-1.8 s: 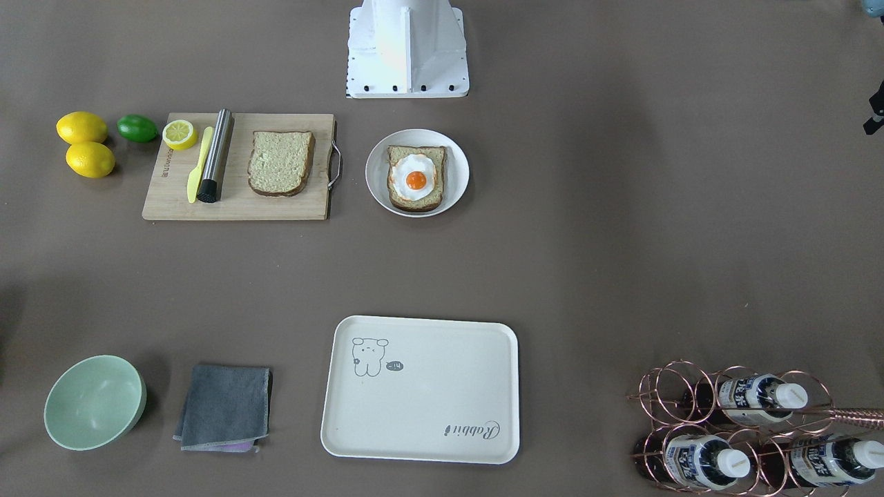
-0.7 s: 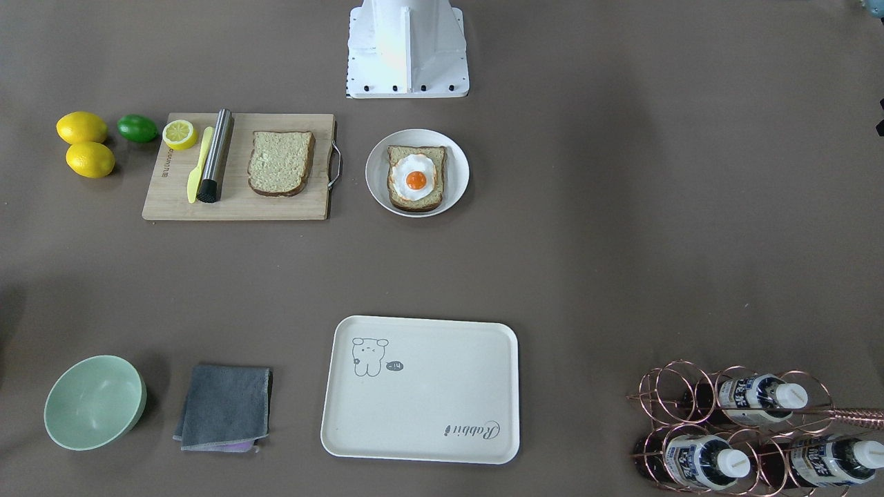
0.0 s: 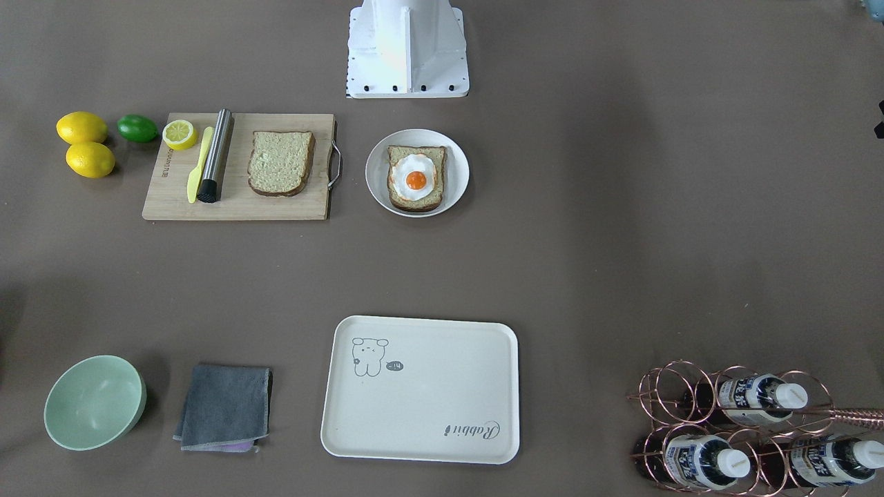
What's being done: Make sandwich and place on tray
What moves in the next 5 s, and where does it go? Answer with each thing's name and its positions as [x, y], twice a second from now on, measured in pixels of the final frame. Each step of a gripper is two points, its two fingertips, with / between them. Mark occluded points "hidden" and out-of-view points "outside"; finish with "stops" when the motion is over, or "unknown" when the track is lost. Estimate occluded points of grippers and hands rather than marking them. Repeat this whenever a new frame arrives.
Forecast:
robot's right gripper: outside outside outside outside [5, 147]/outside [134, 161]/[93, 165] [225, 152]/[185, 158] [272, 156]/[234, 159] [273, 159]/[248, 161] stops

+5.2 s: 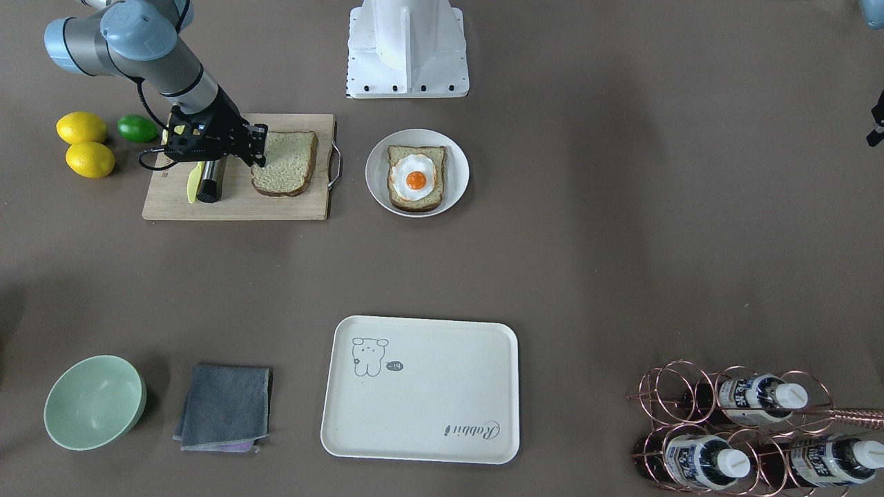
plain bread slice: [283, 163] [286, 161] [303, 158] [334, 153] [368, 148] [408, 143] [415, 154] [421, 167] stops
robot's right gripper: [264, 164]/[254, 164] [261, 162]/[259, 162] [265, 155]/[263, 155] [294, 151]/[293, 151] [353, 141]/[351, 141] [387, 137]/[385, 137] [400, 153]/[399, 153] [400, 163]/[399, 163] [400, 159]/[398, 159] [399, 156]/[397, 156] [402, 159]/[391, 161]

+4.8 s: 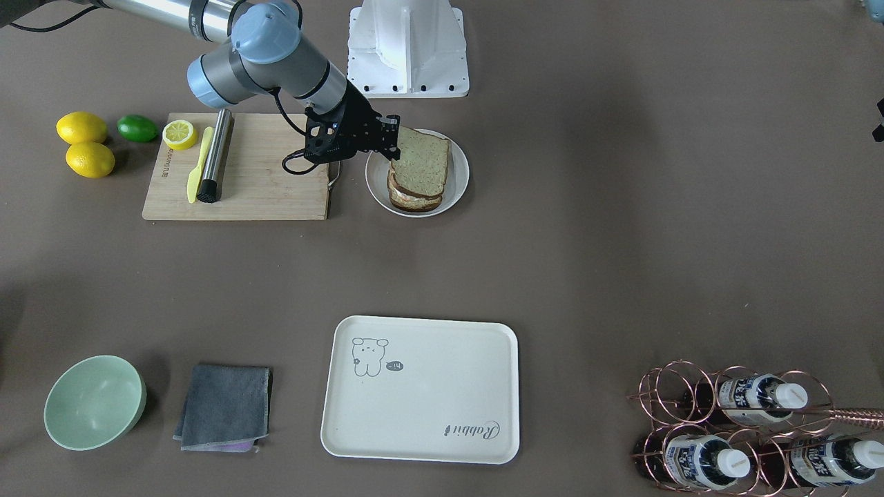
robot's left gripper: outside/[880, 138] outside/[880, 138] outside/[871, 138] outside/[856, 134] outside/[840, 134] [863, 138]/[814, 132] [868, 138]/[817, 130] [876, 134]/[823, 124] [836, 144]/[785, 134] [676, 161]/[630, 152] [543, 162]/[507, 157]
robot's right gripper: [398, 157]/[396, 158] [406, 160]/[383, 163] [372, 171]/[333, 174] [275, 180]/[236, 183] [148, 179]/[105, 184] [8, 161]/outside outside outside outside outside outside

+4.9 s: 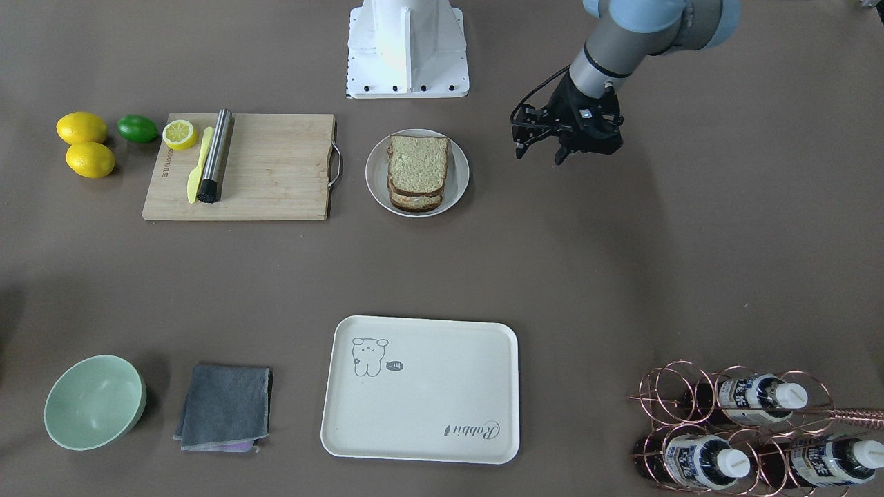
plain bread slice: [417, 164] [417, 164] [417, 164] [417, 164] [417, 164] [414, 163] [411, 161] [410, 167] [410, 175] [417, 247] [423, 320]
round white plate: [417, 173] [417, 173] [417, 173] [417, 173] [417, 173] [414, 171] [411, 170] [411, 176] [412, 185] [419, 256] [427, 330]
bread slice with fried egg: [416, 178] [416, 178] [416, 178] [416, 178] [416, 178] [413, 176] [410, 174] [409, 181] [409, 190] [417, 263] [425, 338]
robot's left gripper: [558, 162]/[521, 157] [501, 159]/[471, 156] [487, 168]/[462, 166] [480, 176]/[460, 173] [476, 175]/[461, 174] [473, 174]/[460, 172] [464, 172]/[462, 171] [458, 173]/[457, 173] [463, 182]/[462, 182] [475, 247]/[473, 246] [489, 320]/[487, 320]

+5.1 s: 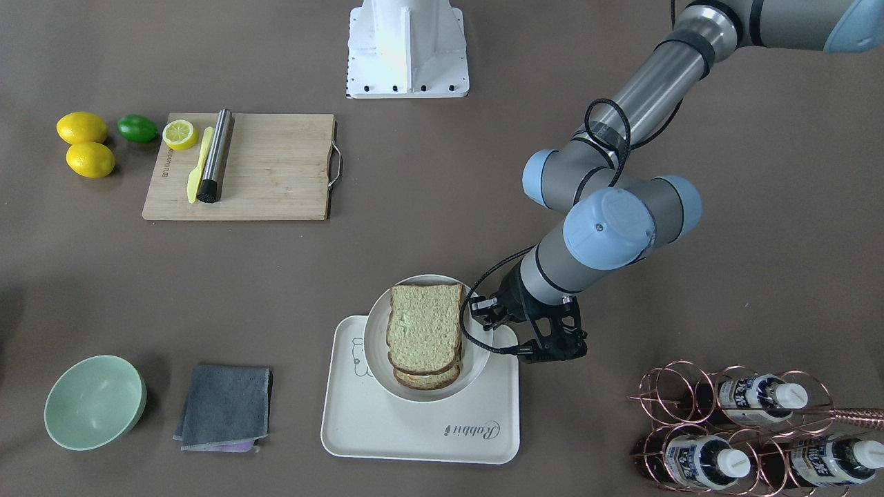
plain bread slice: [424, 329] [424, 348] [424, 367] [423, 375] stops
round white plate: [428, 338] [428, 357] [428, 377] [427, 385] stops
bread slice with fried egg: [425, 347] [425, 365] [425, 384] [425, 392] stops
robot's left gripper: [489, 325]/[487, 325] [485, 355]/[483, 355] [488, 368]/[487, 368] [487, 372]/[486, 372] [484, 374]/[482, 374] [499, 376]/[472, 378] [540, 345]/[499, 349] [635, 253]/[582, 248] [741, 163]/[684, 153] [828, 125]/[767, 115] [872, 108]/[809, 101]

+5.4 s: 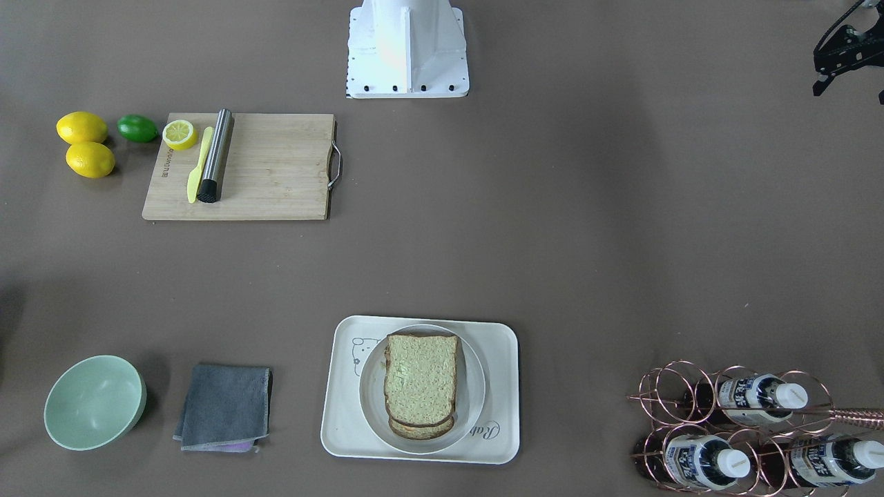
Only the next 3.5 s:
robot's left gripper: [880, 101]/[819, 93] outside/[867, 108] outside outside outside stops

